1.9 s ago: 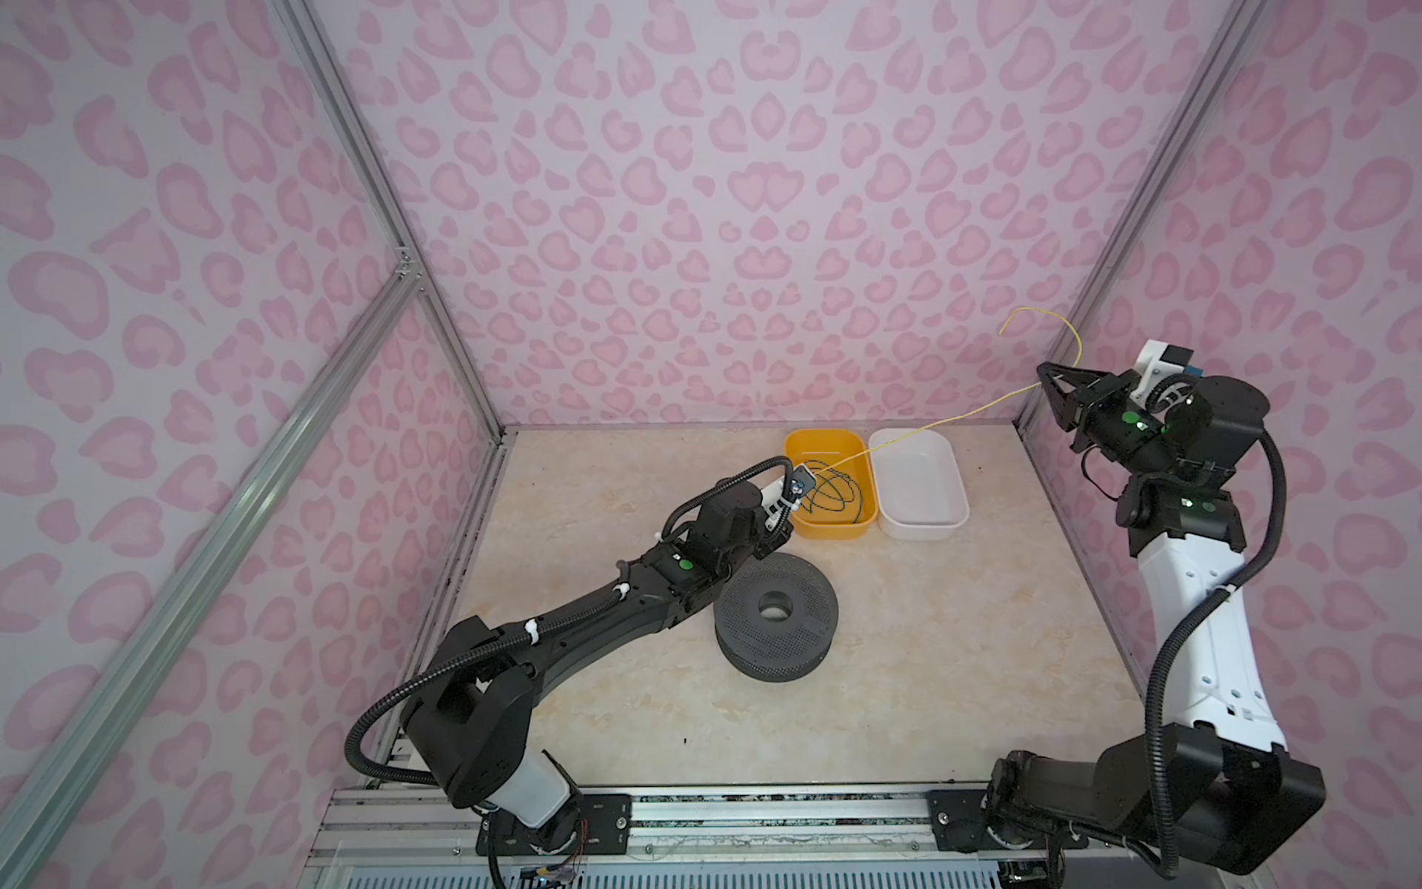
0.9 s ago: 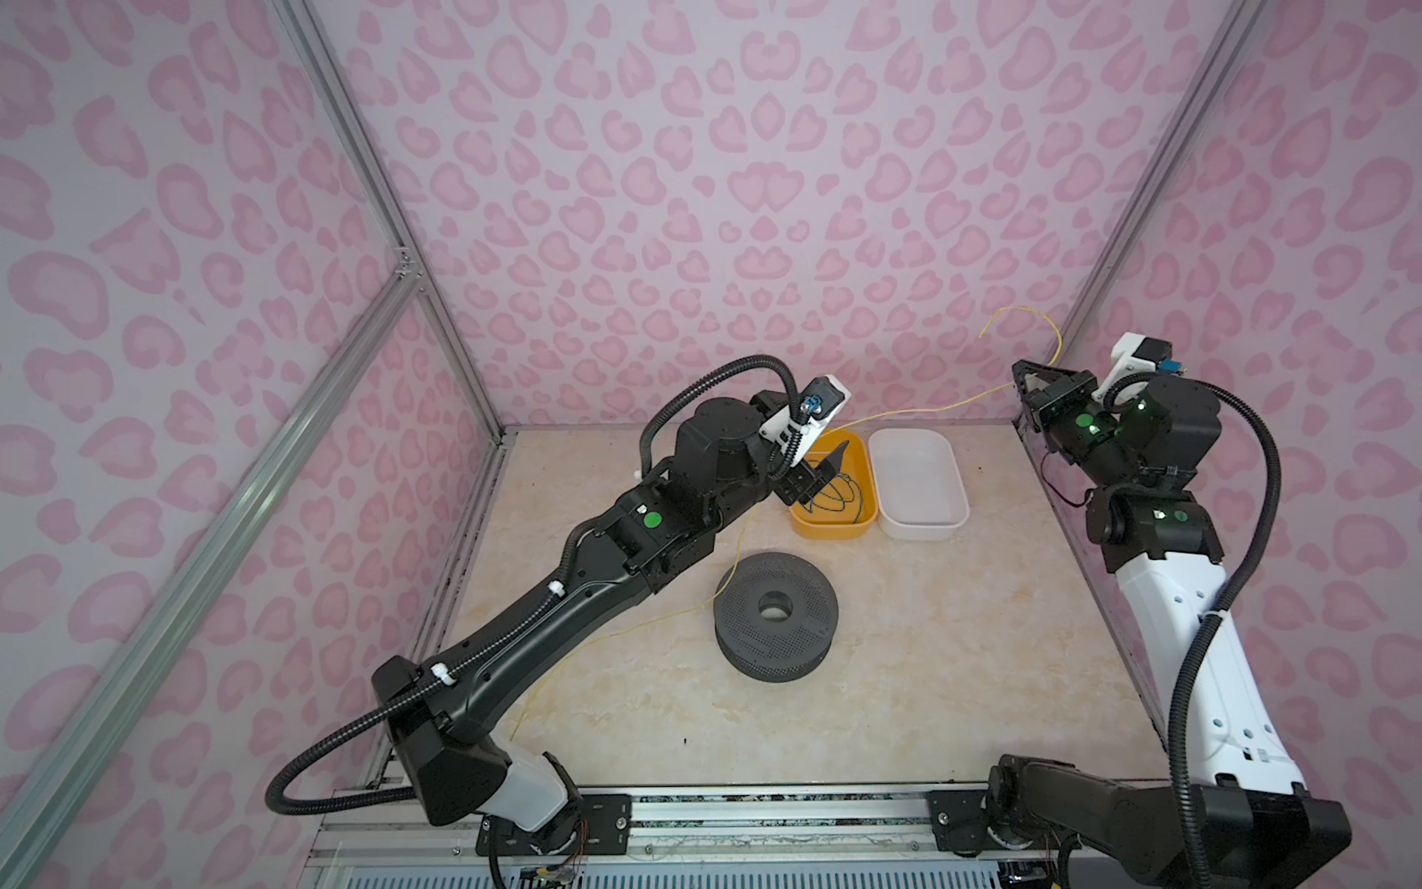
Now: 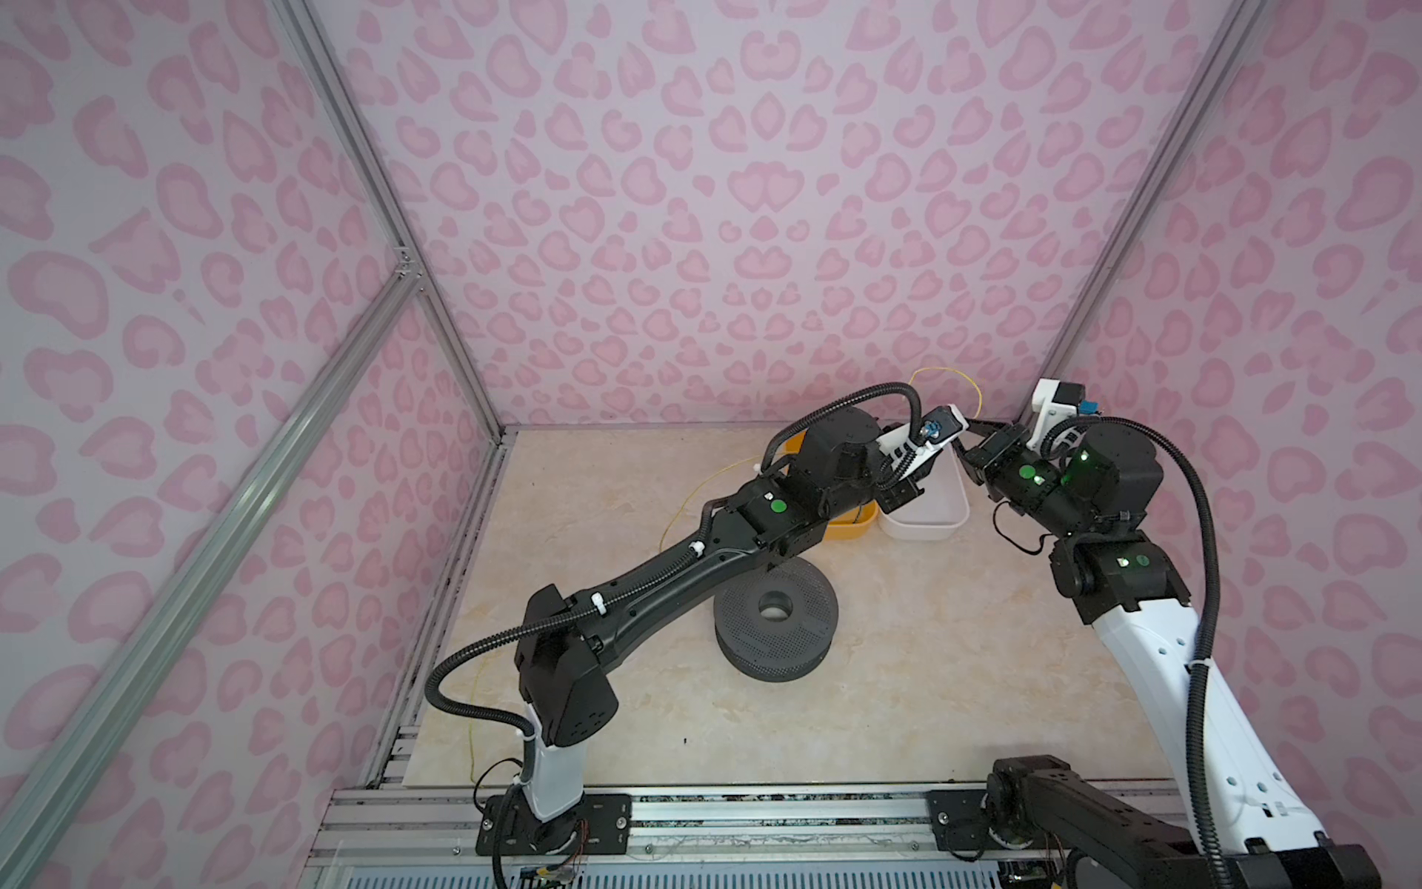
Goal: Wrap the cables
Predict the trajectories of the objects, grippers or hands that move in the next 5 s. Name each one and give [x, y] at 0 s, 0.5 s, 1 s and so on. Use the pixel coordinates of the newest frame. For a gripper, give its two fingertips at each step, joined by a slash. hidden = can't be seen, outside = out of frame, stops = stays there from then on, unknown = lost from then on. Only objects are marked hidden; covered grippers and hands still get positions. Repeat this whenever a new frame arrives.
thin yellow cable: [724, 493] [711, 513] [700, 523] [686, 533] [702, 533] [707, 533] [713, 533] [706, 533] [704, 523] [707, 516] [719, 507]
robot's left gripper: [929, 431]/[940, 449] [922, 460]/[923, 462] [910, 460]/[911, 461] [904, 462]/[905, 463] [896, 469]/[897, 470] [892, 476]/[893, 478] [890, 476]/[891, 477] [885, 474]/[886, 475] [860, 482]/[861, 483] [868, 474]/[870, 475] [865, 478]/[874, 489]
robot's right gripper: [943, 421]/[943, 421] [933, 428]/[933, 429] [925, 421]/[925, 422] [942, 400]/[942, 401] [973, 368]/[973, 369] [990, 357]/[990, 358] [989, 359]/[990, 360] [986, 364]/[987, 365] [1000, 380]/[1016, 396] [878, 450]/[890, 463] [874, 452]/[874, 452]

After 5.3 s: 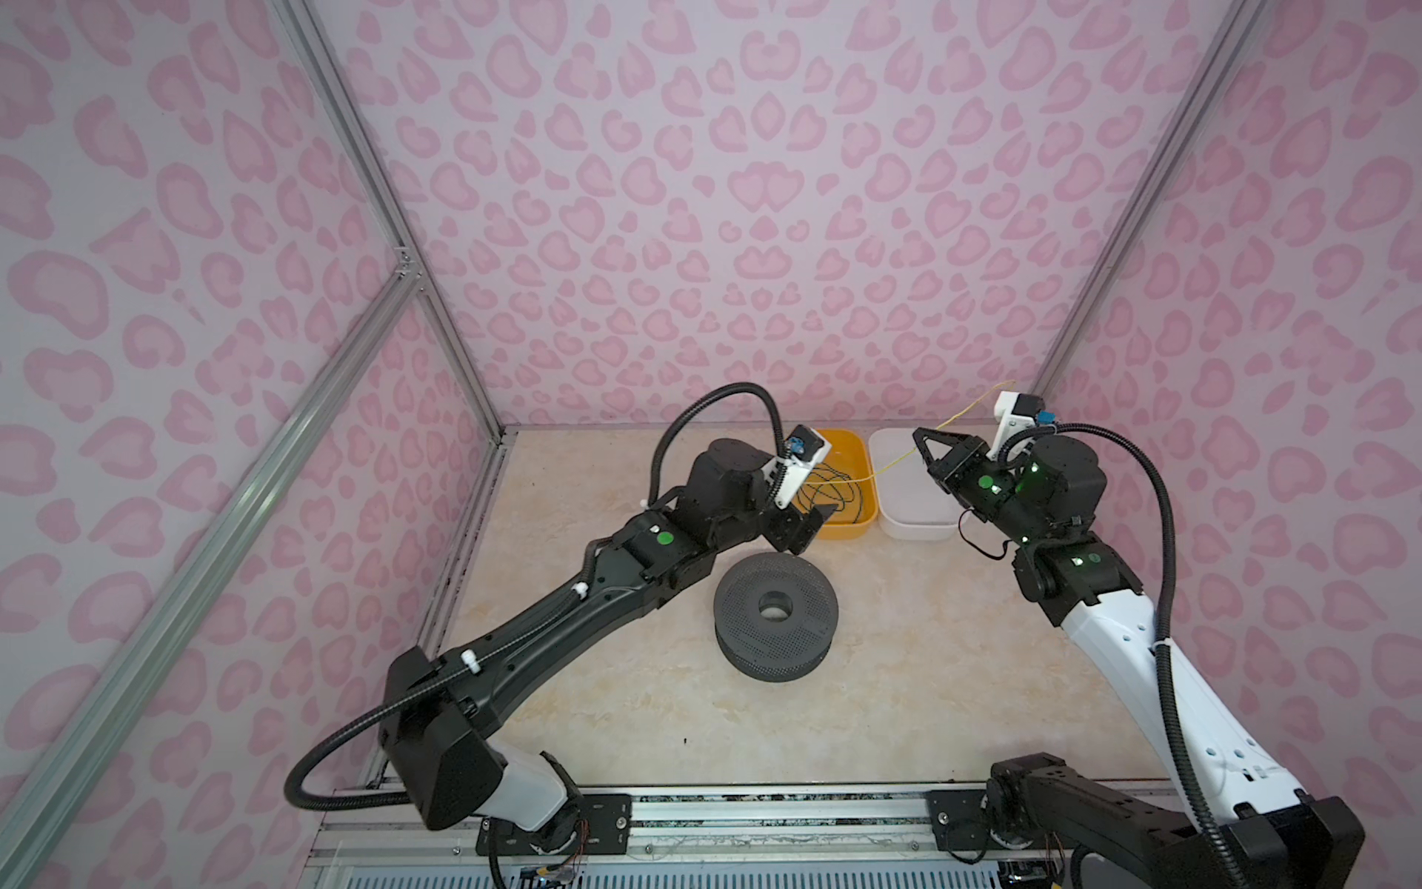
thin yellow cable: [738, 493] [747, 486] [762, 486] [797, 462] [832, 441] [849, 462] [860, 478] [847, 501] [829, 529] stops
robot's left gripper: [795, 466]/[835, 505] [638, 558]/[691, 574] [648, 598]/[679, 609] [668, 576]/[670, 577] [737, 536]/[739, 537] [805, 521]/[806, 522] [830, 525]/[831, 526] [823, 515]/[851, 542] [641, 512]/[706, 533] [625, 610]/[678, 623] [642, 631]/[675, 635]
robot's right gripper: [913, 433]/[914, 434] [946, 433]/[946, 434] [943, 433]/[944, 434] [950, 433]/[950, 434] [982, 447]/[992, 478] [920, 465]/[930, 493] [833, 470]/[841, 481] [834, 481]/[834, 481] [859, 471]/[859, 471] [886, 469]/[886, 469] [902, 464]/[902, 465]

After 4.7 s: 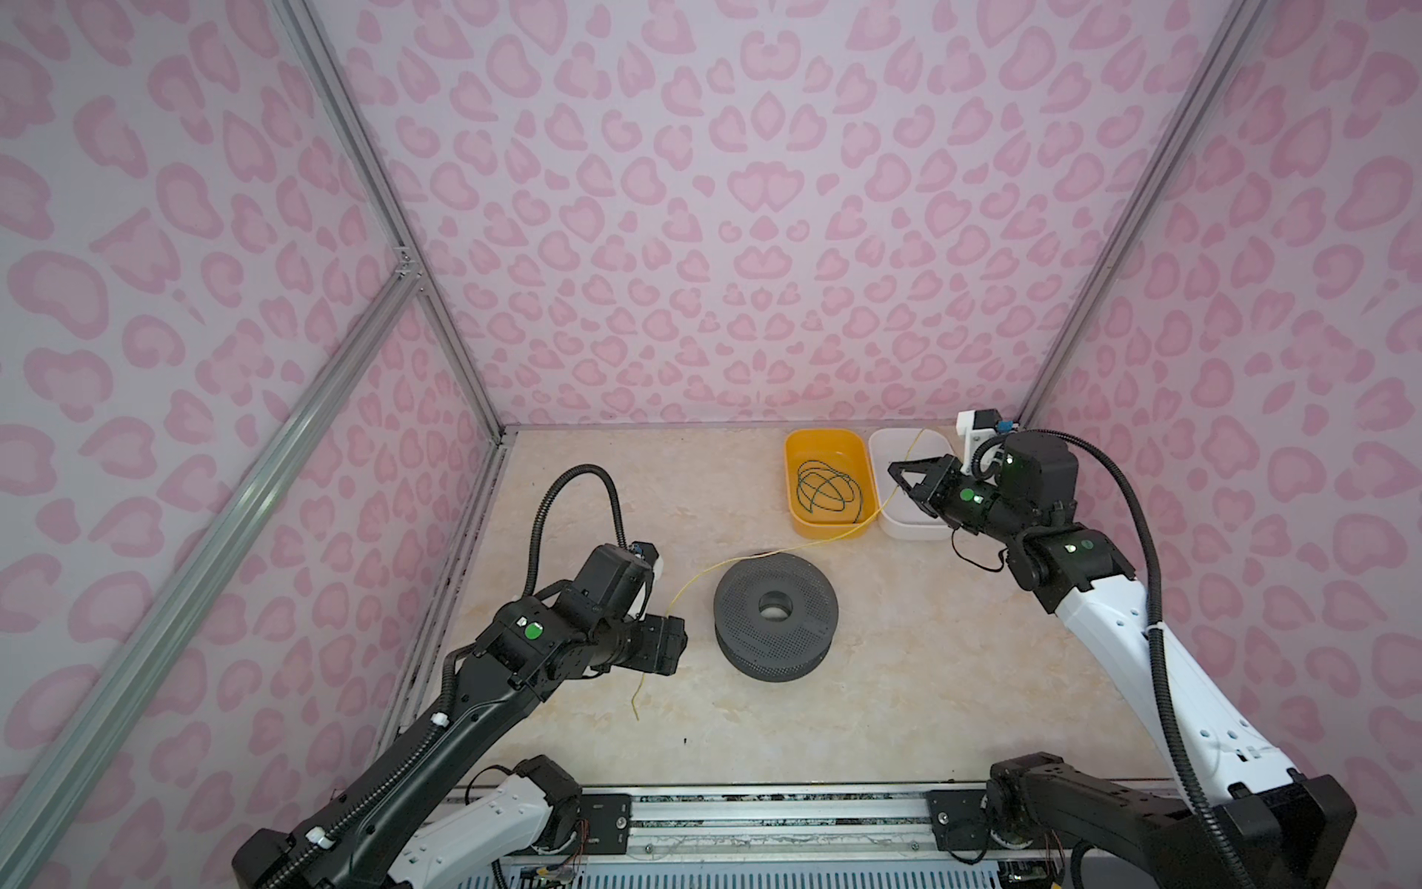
thin yellow cable: [831, 538] [831, 539] [827, 519] [820, 483] [828, 471] [845, 475] [864, 463] [882, 447] [888, 440] [875, 447] [865, 440]
robot's left gripper: [632, 629]/[684, 640] [660, 632]/[681, 635] [679, 618]/[680, 618] [730, 563]/[731, 563] [755, 532]/[756, 532] [766, 530]/[767, 530] [779, 548]/[780, 549] [782, 561]/[784, 561] [759, 568]/[786, 587] [771, 592]/[772, 593] [784, 569]/[785, 570]
robot's right gripper: [890, 468]/[890, 469] [912, 461]/[913, 462] [926, 462]/[926, 463] [951, 480]/[965, 505] [972, 497]/[990, 529] [847, 486]/[865, 510] [789, 464]/[797, 486] [785, 470]/[786, 471] [816, 470]/[816, 471] [820, 477]/[820, 478] [819, 506]/[827, 515]

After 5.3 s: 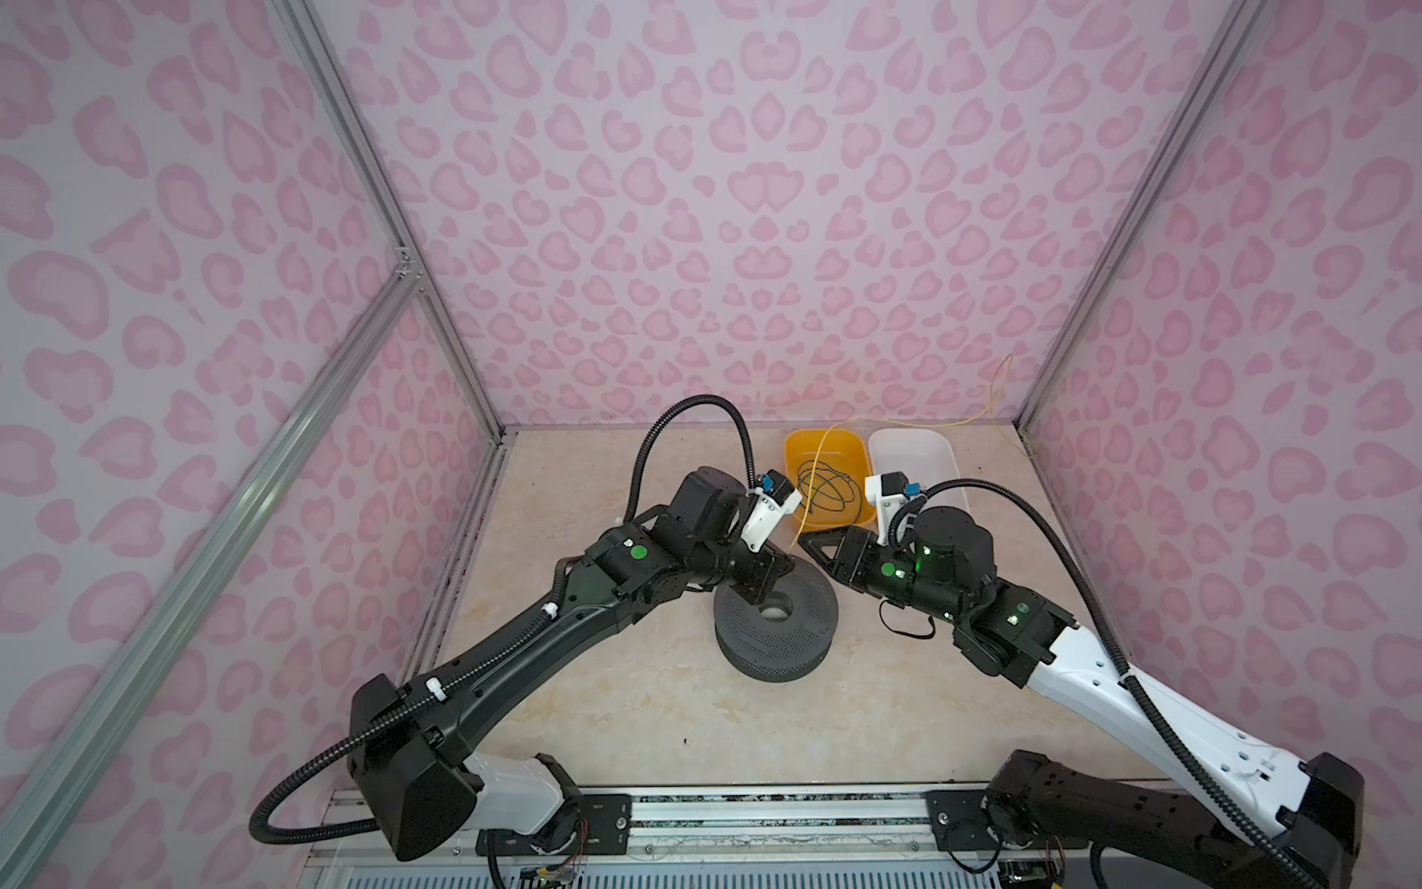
thin yellow cable: [862, 424] [862, 424] [875, 422] [874, 416] [873, 413] [874, 412] [871, 409] [942, 433] [972, 445] stops
dark gray spool: [775, 616] [775, 616] [775, 616] [775, 616] [775, 616] [778, 614] [784, 609] [753, 569] [727, 554] stops
robot's left gripper: [793, 564]/[794, 565] [799, 563]/[801, 564] [771, 562]/[797, 582] [677, 593]/[712, 589] [710, 602]/[735, 591] [723, 609]/[739, 601] [738, 601]/[742, 599] [732, 555]/[736, 554] [737, 536]/[740, 536] [736, 542]/[738, 542] [739, 548]/[741, 548]
robot's right gripper: [800, 538]/[810, 544] [788, 539]/[789, 539] [802, 532]/[803, 532] [803, 550]/[804, 550] [806, 554]/[807, 555] [807, 551]/[808, 551] [809, 550]/[810, 550] [829, 549]/[830, 550] [843, 541]/[844, 541] stops

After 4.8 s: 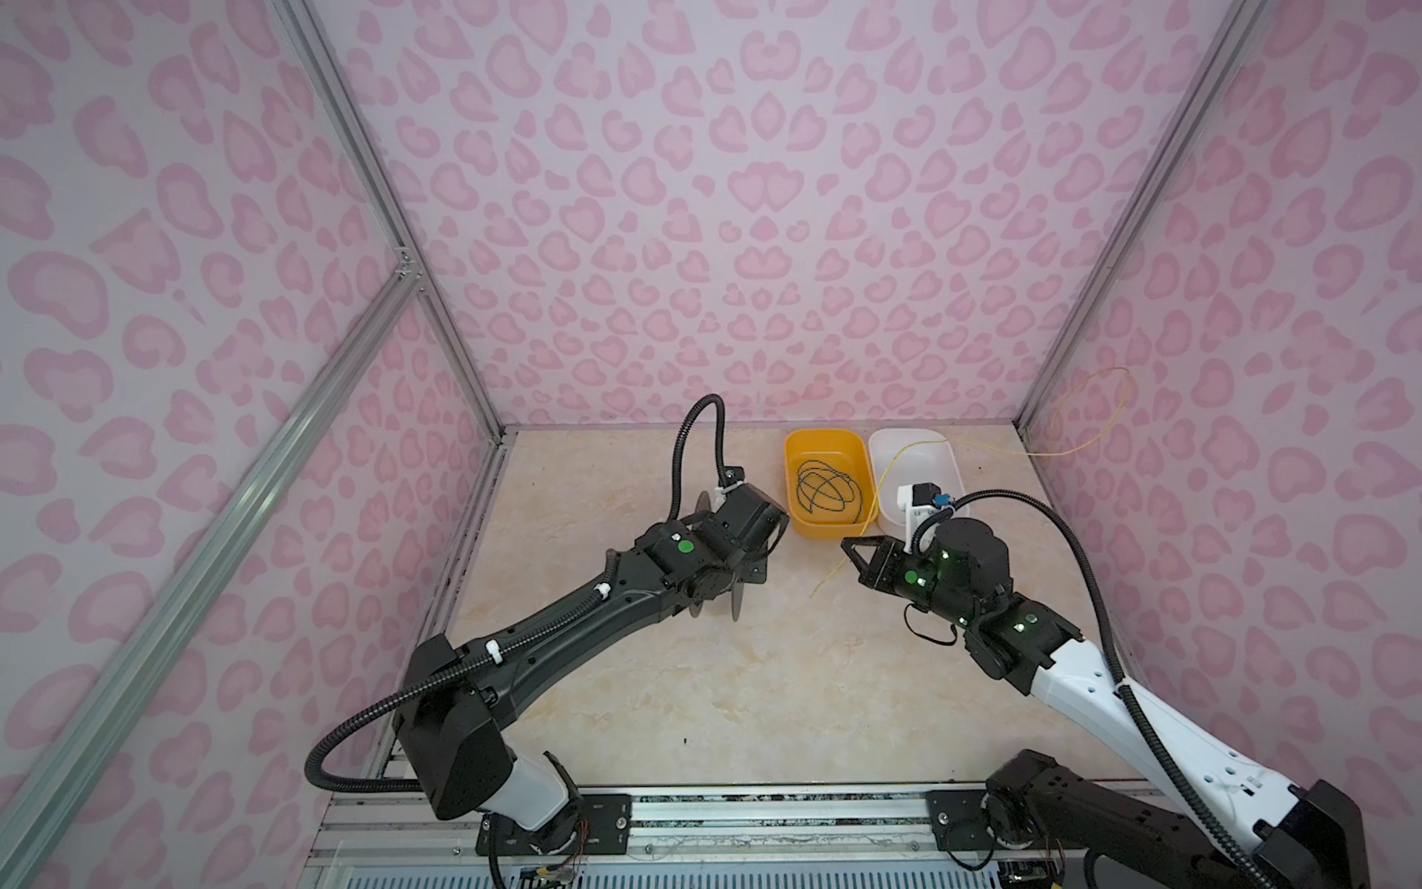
thin yellow cable: [978, 449] [978, 449] [978, 449] [880, 431] [838, 426] [817, 424] [813, 424] [809, 425] [809, 427] [811, 434] [817, 452]
dark gray spool: [718, 556] [718, 563] [718, 568] [718, 569] [718, 569] [718, 569] [718, 569] [718, 569] [716, 569] [716, 578] [706, 589]
robot's left gripper: [738, 544]/[740, 544] [738, 553]/[740, 553] [730, 549]/[752, 551] [677, 543]/[727, 545] [658, 563]/[706, 566] [670, 551]/[712, 555] [676, 552]/[708, 557] [685, 553]/[708, 558] [692, 559]/[705, 562] [697, 562]/[700, 563] [680, 575]/[684, 576]
robot's right gripper: [843, 543]/[844, 543] [843, 543]/[843, 544] [843, 543]/[843, 543] [784, 528]/[784, 528] [716, 519]/[716, 519] [706, 525]/[707, 525] [701, 526]/[702, 526] [701, 529]/[702, 529] [700, 531]/[701, 531] [698, 530]/[699, 530] [715, 506]/[731, 508]

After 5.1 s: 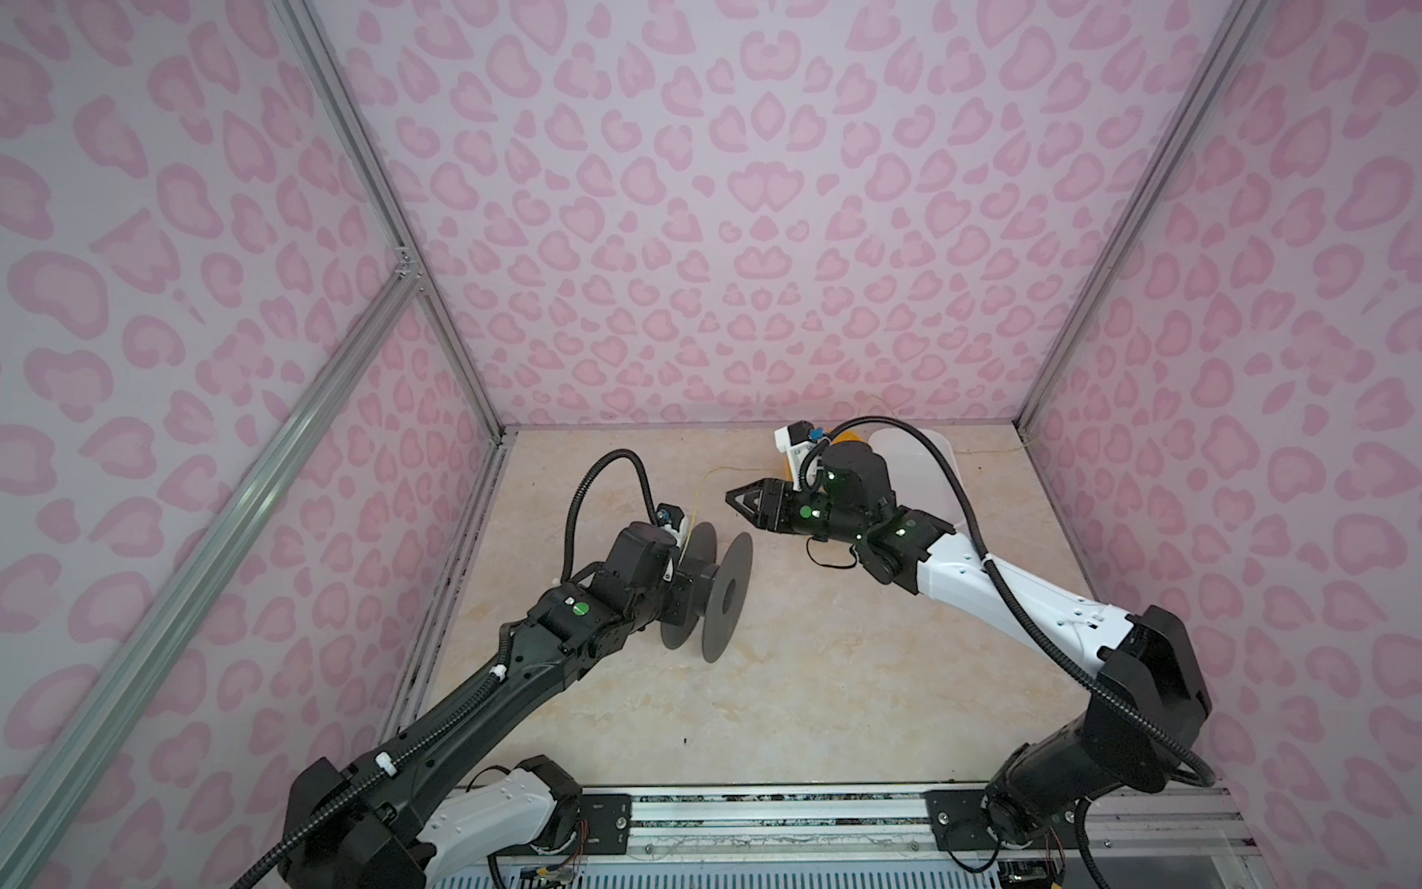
thin yellow cable: [818, 456] [813, 463] [808, 470] [804, 474] [804, 464] [800, 431] [800, 429] [800, 419] [800, 426] [800, 453] [804, 462]
dark gray spool: [704, 591] [703, 594] [701, 598] [699, 600] [695, 601] [682, 579] [682, 569] [685, 566] [688, 557] [691, 540] [696, 482]
robot's left gripper: [679, 575]/[682, 576] [677, 576]/[680, 577] [674, 580]/[678, 581] [672, 584]/[675, 585] [667, 585]/[671, 586] [649, 564]/[653, 566] [644, 557]/[648, 558] [647, 551]/[650, 553] [644, 555]/[648, 556] [640, 530]/[644, 532] [645, 435]/[649, 435]
robot's right gripper: [727, 497]/[744, 500] [824, 455]/[846, 475] [855, 428]/[871, 451] [873, 398]/[880, 410] [887, 391]/[887, 392] [919, 355]/[919, 356] [931, 350]/[931, 351] [960, 327]/[960, 328] [965, 353]/[965, 354] [960, 417]/[961, 418] [933, 462]/[934, 463]

